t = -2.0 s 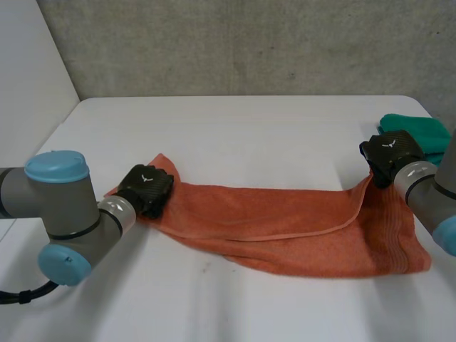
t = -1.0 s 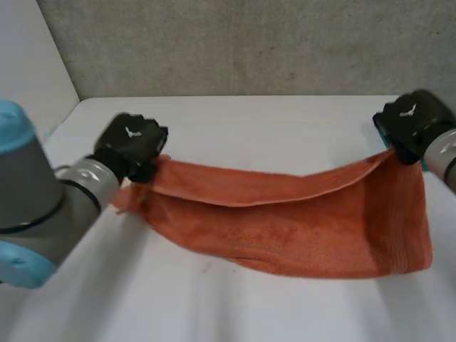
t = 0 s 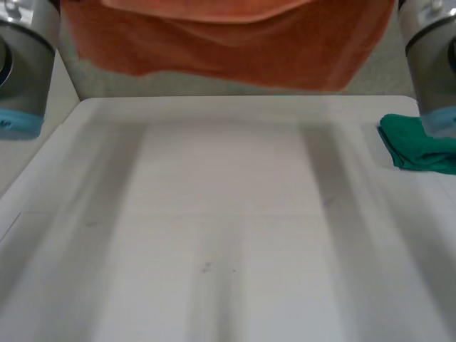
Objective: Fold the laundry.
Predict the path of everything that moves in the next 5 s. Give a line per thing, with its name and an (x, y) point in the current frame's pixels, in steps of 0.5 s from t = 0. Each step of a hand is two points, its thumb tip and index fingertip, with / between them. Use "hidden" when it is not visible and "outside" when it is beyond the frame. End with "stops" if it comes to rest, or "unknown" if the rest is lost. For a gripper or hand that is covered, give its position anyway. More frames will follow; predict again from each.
orange towel: (228, 28) (235, 187) (235, 185) (235, 184) (235, 183) (240, 203) (245, 223) (248, 214) (249, 203) stops
left robot hand: outside (141, 218)/(155, 189) (141, 221)/(147, 187) (142, 224)/(140, 185) (142, 227)/(133, 183) (114, 252)/(120, 215) (85, 278)/(107, 246) (116, 220)/(132, 197) (143, 170)/(153, 152) (144, 165)/(154, 145) (146, 160)/(155, 138)
right robot hand: outside (361, 216)/(345, 194) (368, 217)/(352, 195) (374, 219)/(360, 197) (380, 220)/(367, 199) (402, 244)/(381, 219) (425, 267)/(395, 240) (400, 214)/(380, 190) (379, 172)/(368, 151) (379, 173)/(370, 154) (379, 175)/(371, 157)

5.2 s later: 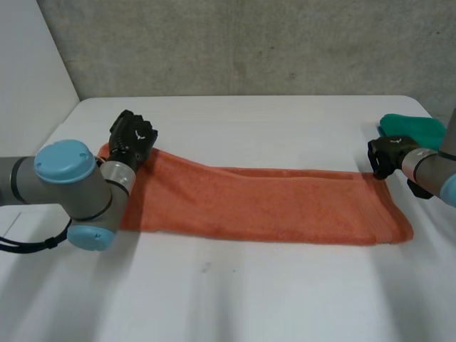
orange towel: (249, 201) (249, 200) (248, 199) (247, 197) (242, 199) (251, 202) (282, 207) (306, 210) stops
left robot hand: (146, 158)/(155, 135) (148, 159)/(157, 136) (150, 161)/(159, 137) (152, 162)/(161, 138) (141, 186)/(153, 138) (133, 199)/(146, 136) (130, 197)/(143, 133) (128, 195)/(141, 131) (131, 202)/(146, 137) (135, 207)/(151, 142) (136, 209)/(152, 145)
right robot hand: (379, 176)/(372, 158) (378, 174)/(372, 157) (378, 171)/(372, 156) (377, 169)/(373, 155) (389, 210)/(379, 185) (382, 222)/(365, 188) (347, 188)/(321, 151) (280, 184)/(245, 145) (327, 207)/(310, 169) (412, 194)/(413, 161) (415, 192)/(418, 177)

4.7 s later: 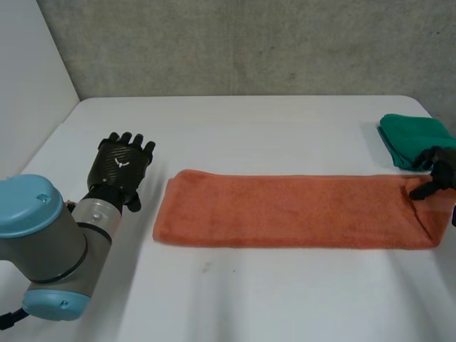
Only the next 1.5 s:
orange towel: (304, 210) (291, 206) (261, 204) (235, 210)
left robot hand: (135, 209)/(152, 144) (134, 207)/(149, 141) (132, 201)/(146, 135) (133, 197)/(149, 131)
right robot hand: (412, 196)/(415, 165) (370, 168)/(369, 151) (280, 152)/(268, 120) (223, 203)/(197, 142)

